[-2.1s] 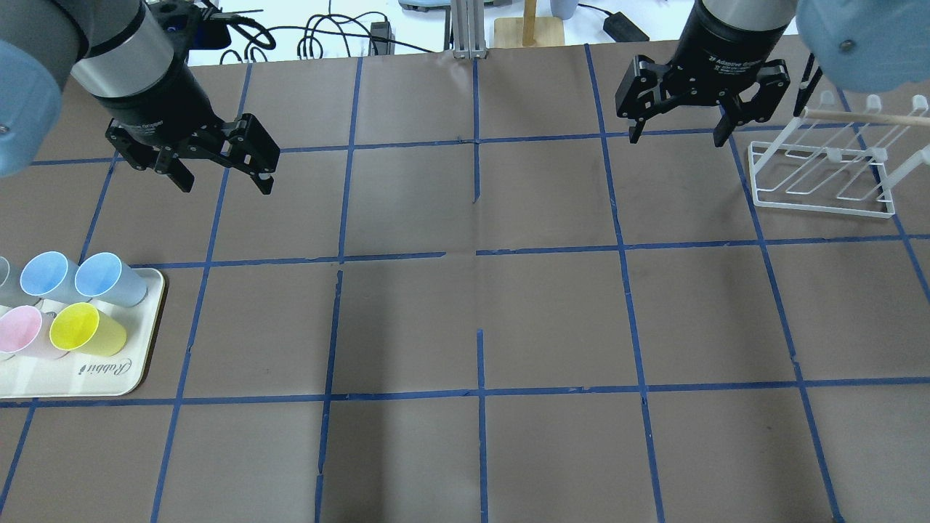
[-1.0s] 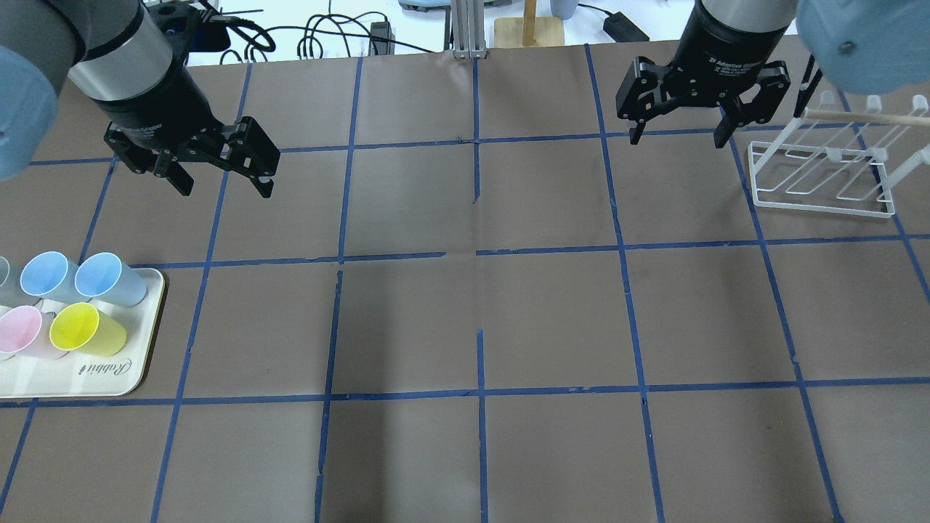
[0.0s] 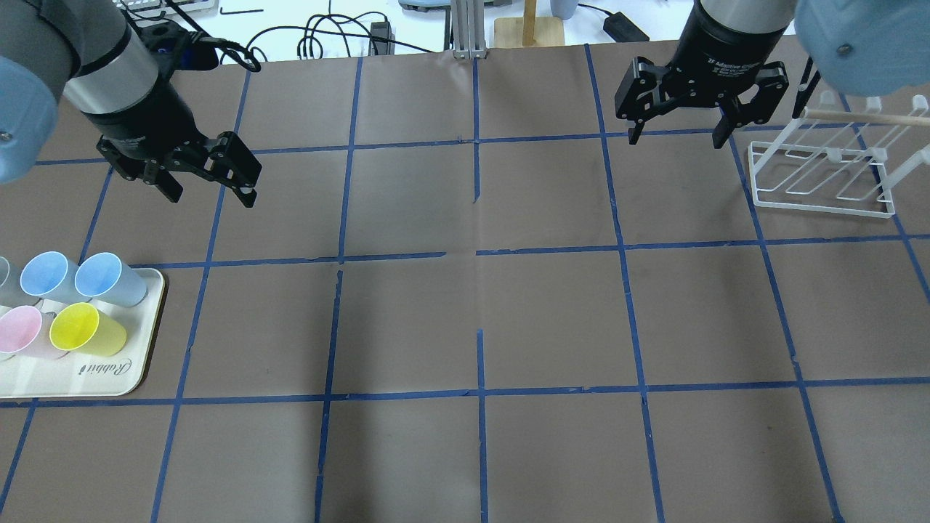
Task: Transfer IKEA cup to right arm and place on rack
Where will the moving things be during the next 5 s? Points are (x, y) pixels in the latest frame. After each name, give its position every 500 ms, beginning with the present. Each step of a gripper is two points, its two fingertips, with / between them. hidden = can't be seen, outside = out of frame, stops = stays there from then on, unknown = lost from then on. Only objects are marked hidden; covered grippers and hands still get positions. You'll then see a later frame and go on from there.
robot's left gripper: (182, 197)/(250, 202) (135, 189)/(198, 199) (79, 193)/(131, 210) (51, 204)/(87, 229) (48, 220)/(74, 246) (65, 232)/(87, 257) (78, 240)/(97, 262) (84, 246)/(103, 268) (94, 255)/(110, 275) (103, 264)/(112, 275) (102, 268)/(102, 269)

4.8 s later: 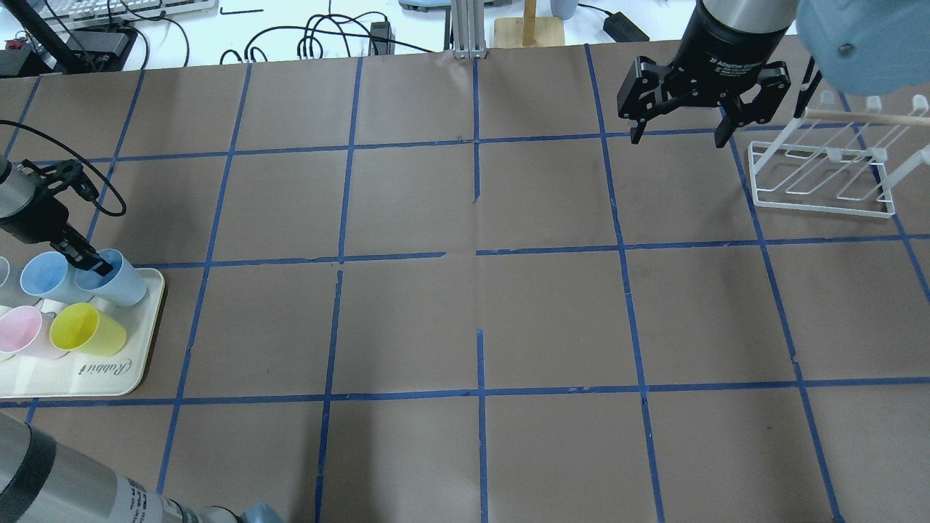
light blue plastic cup: (112, 278) (102, 265) (124, 218) (213, 161) (315, 108) (408, 63) (479, 37) (518, 42) (553, 54) (568, 51) (571, 51)
robot's left gripper: (105, 268)/(108, 272) (97, 263)/(97, 264) (107, 215)/(107, 215) (198, 166)/(198, 166) (312, 130)/(312, 129) (405, 94)/(406, 92) (480, 70)/(480, 67) (515, 75)/(515, 73) (551, 90)/(551, 87) (566, 84)/(566, 82) (568, 86)/(568, 83)
robot's right gripper: (638, 137)/(714, 142) (638, 137)/(714, 142) (638, 137)/(715, 141) (639, 137)/(715, 142) (651, 130)/(727, 133) (701, 116)/(773, 126) (767, 98)/(812, 138) (786, 51)/(793, 117) (751, 21)/(739, 97) (674, 13)/(662, 90) (634, 8)/(625, 86)

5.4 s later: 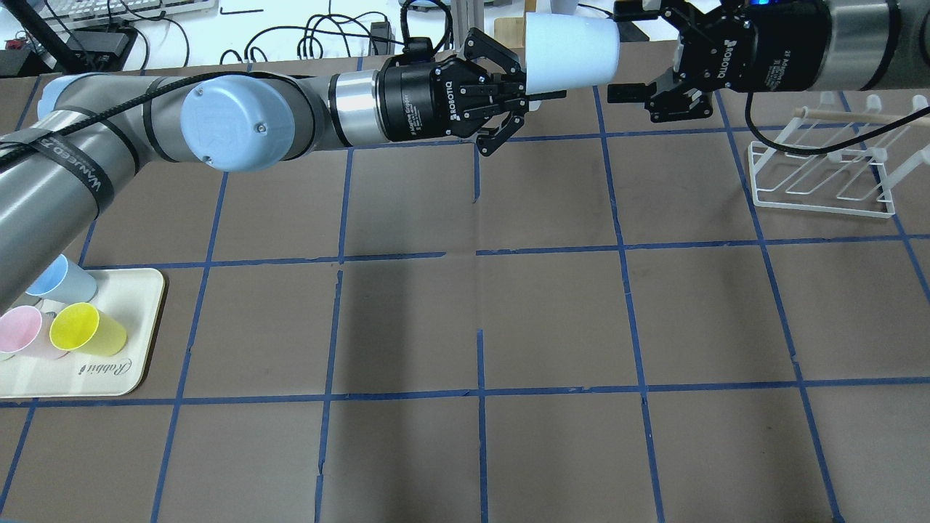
light blue plastic cup: (571, 52) (569, 55) (569, 54) (589, 49) (610, 45) (673, 98) (755, 117) (838, 132) (838, 134) (826, 144) (820, 153)
robot's left gripper: (568, 87)/(567, 85) (567, 89)/(567, 87) (567, 89)/(567, 86) (564, 90)/(564, 83) (514, 112)/(510, 39) (418, 138)/(422, 63) (341, 184)/(374, 137) (254, 195)/(308, 170) (206, 195)/(274, 183) (210, 228)/(282, 221) (213, 259)/(286, 252)
robot's right gripper: (612, 12)/(607, 88) (595, 10)/(591, 84) (587, 20)/(584, 73) (595, 7)/(592, 61) outside/(615, 51) (682, 65)/(696, 98) (774, 115)/(811, 121) (831, 114)/(877, 108) (830, 117)/(874, 111) (818, 130)/(860, 123) (810, 127)/(868, 117)

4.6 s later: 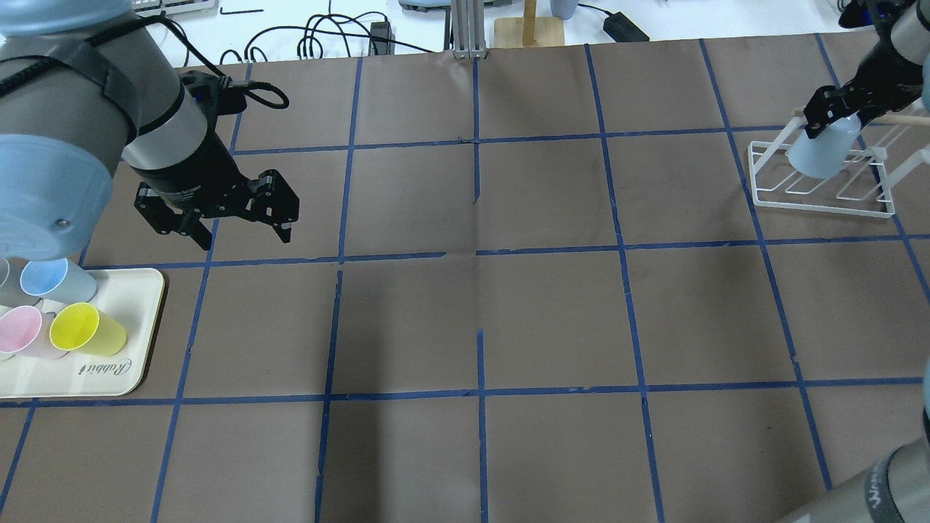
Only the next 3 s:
light blue plastic cup: (822, 147) (819, 156) (816, 165) stops
robot's left gripper: (213, 243)/(285, 236) (212, 257)/(285, 251) (208, 235)/(279, 229) (195, 206)/(266, 199) (188, 202)/(260, 197) stops
robot's right gripper: (815, 131)/(856, 125) (813, 123)/(873, 113) (836, 120)/(905, 111) (849, 153)/(927, 149) (765, 144)/(845, 140) (657, 127)/(736, 121) (647, 125)/(725, 119)

